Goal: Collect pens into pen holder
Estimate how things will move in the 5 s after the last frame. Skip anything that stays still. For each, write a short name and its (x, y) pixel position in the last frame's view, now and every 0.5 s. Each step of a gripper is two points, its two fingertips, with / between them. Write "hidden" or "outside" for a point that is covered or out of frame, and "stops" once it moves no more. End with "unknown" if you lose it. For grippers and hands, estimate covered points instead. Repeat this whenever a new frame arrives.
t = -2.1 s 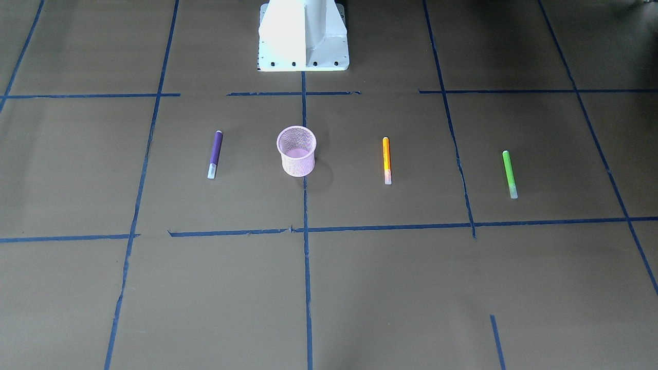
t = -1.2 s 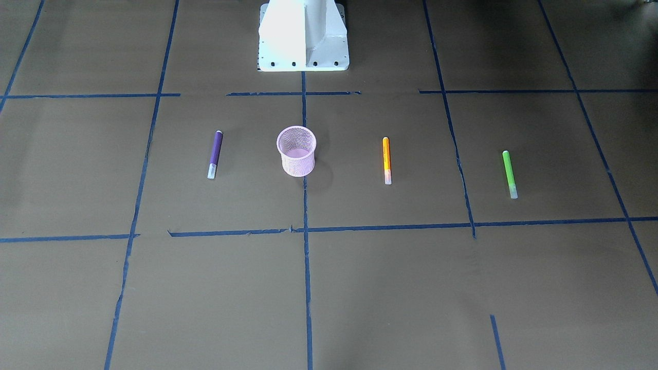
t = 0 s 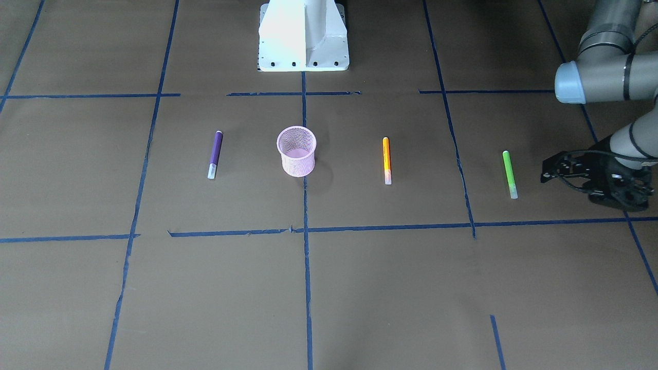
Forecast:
robot's left gripper: (580, 189)/(542, 179) (552, 192)/(514, 181) (535, 193)/(498, 182) (540, 182)/(503, 175) (533, 186)/(499, 180) (531, 189)/(497, 182) (528, 188)/(494, 183) (526, 187)/(494, 182) (516, 187)/(499, 184) (511, 187)/(502, 185) (508, 187)/(502, 186)

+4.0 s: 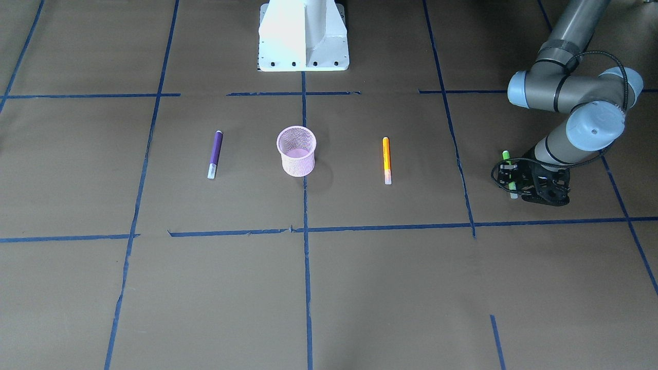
green pen: (510, 175) (508, 175) (501, 176) (480, 182) (459, 188) (416, 180) (349, 158) (309, 145) (307, 146) (304, 148) (302, 149)
robot's left gripper: (516, 187)/(499, 184) (511, 187)/(502, 185) (508, 187)/(502, 186) (505, 187)/(499, 186) (477, 197)/(470, 195) (418, 197)/(410, 193) (346, 172)/(339, 168) (296, 150)/(289, 145) (295, 149)/(288, 144) (299, 161)/(293, 157) (298, 161)/(290, 156)

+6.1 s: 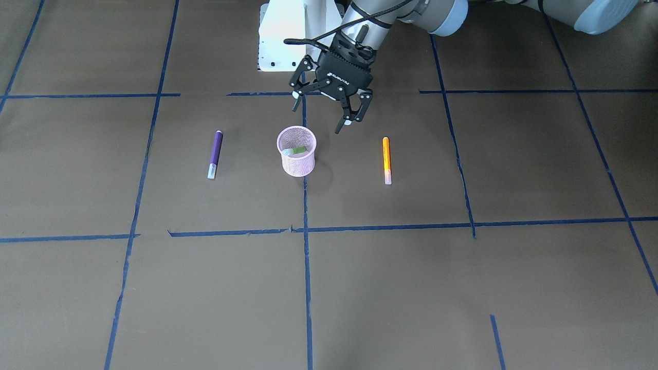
yellow pen: hidden hidden hidden hidden hidden hidden hidden hidden (200, 145) (222, 143) (254, 140)
robot's left gripper: (334, 132)/(296, 112) (371, 137)/(332, 123) (401, 142)/(362, 130) (413, 147)/(375, 138) (419, 159)/(384, 150) (417, 165)/(384, 157) (411, 167)/(377, 161) (402, 166)/(369, 160) (401, 166)/(368, 160) (405, 169)/(372, 164) (406, 170)/(373, 165)
robot's right gripper: outside outside outside outside outside outside (12, 179)/(3, 182) (102, 171)/(93, 174) (185, 148)/(176, 151) (227, 140)/(218, 142) (254, 136)/(245, 138)

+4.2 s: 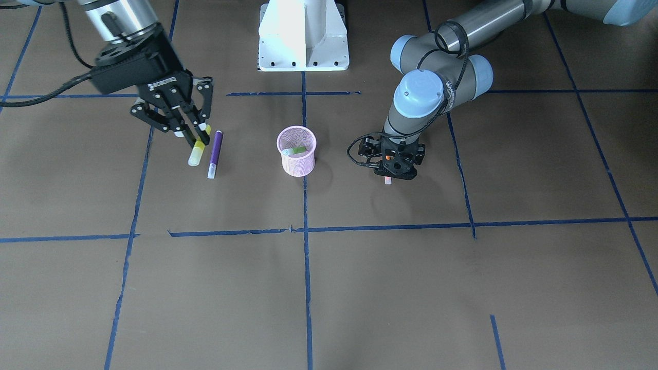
yellow pen: (200, 145) (232, 142) (264, 139) (290, 137) (293, 140) (296, 142) (297, 146) (297, 152) stops
robot's left gripper: (402, 167)/(369, 161) (406, 170)/(373, 165) (406, 170)/(373, 164) (406, 170)/(372, 164) (405, 169)/(371, 164) (404, 169)/(371, 163) (404, 169)/(371, 163) (404, 169)/(371, 163) (402, 169)/(373, 164) (397, 170)/(377, 166) (392, 169)/(382, 168)
robot's right gripper: (205, 144)/(196, 147) (234, 139)/(225, 142) (267, 131)/(259, 134) (299, 145)/(291, 147) (307, 150)/(300, 153) (306, 145)/(299, 147) (306, 144)/(294, 148) (318, 133)/(284, 145) (301, 127)/(259, 141) (249, 142)/(204, 152) (227, 145)/(181, 154)

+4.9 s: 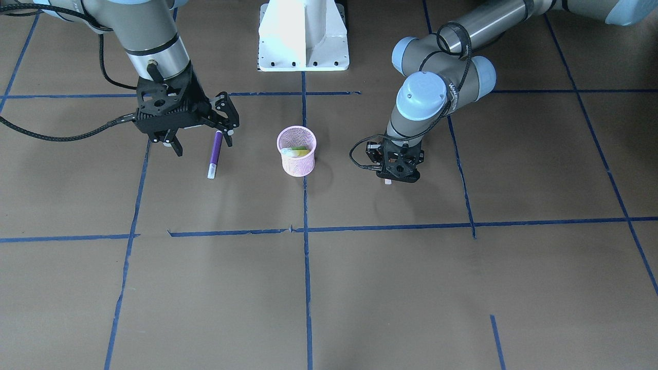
orange pen: (387, 160) (387, 164) (387, 168) (387, 172) (361, 165) (331, 155) (302, 146) (299, 148) (304, 152) stops
robot's left gripper: (393, 169)/(381, 167) (390, 169)/(384, 168) (393, 173)/(387, 171) (389, 175)/(382, 174) (366, 177)/(358, 174) (323, 165)/(315, 162) (301, 152)/(293, 148) (305, 157)/(297, 153) (309, 164)/(302, 160) (310, 156)/(304, 153) (307, 150)/(301, 147)
robot's right gripper: (229, 144)/(183, 153) (225, 145)/(178, 154) (215, 151)/(168, 158) (204, 160)/(160, 163) (208, 157)/(167, 160) (217, 155)/(178, 157) (226, 161)/(189, 164) stops

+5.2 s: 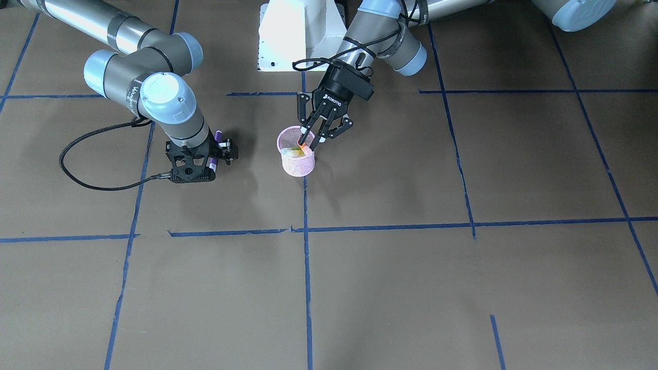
purple pen: (215, 154) (215, 154) (215, 154) (215, 154) (215, 154) (216, 155) (217, 156) (215, 164) (214, 172) (223, 175) (252, 167)
robot's left gripper: (309, 150)/(300, 146) (322, 149)/(288, 131) (326, 148)/(291, 129) (371, 178)/(333, 165) (448, 189)/(410, 180) (498, 191)/(460, 182) (547, 191)/(509, 181) (645, 208)/(608, 199) outside outside outside
robot's right gripper: (228, 163)/(192, 165) (228, 163)/(193, 164) (229, 162)/(193, 163) (229, 161)/(194, 162) (224, 162)/(200, 163) (220, 162)/(210, 162) (222, 162)/(215, 162) (225, 169)/(218, 170) (217, 179)/(210, 179) (221, 184)/(214, 184) (258, 171)/(250, 172)

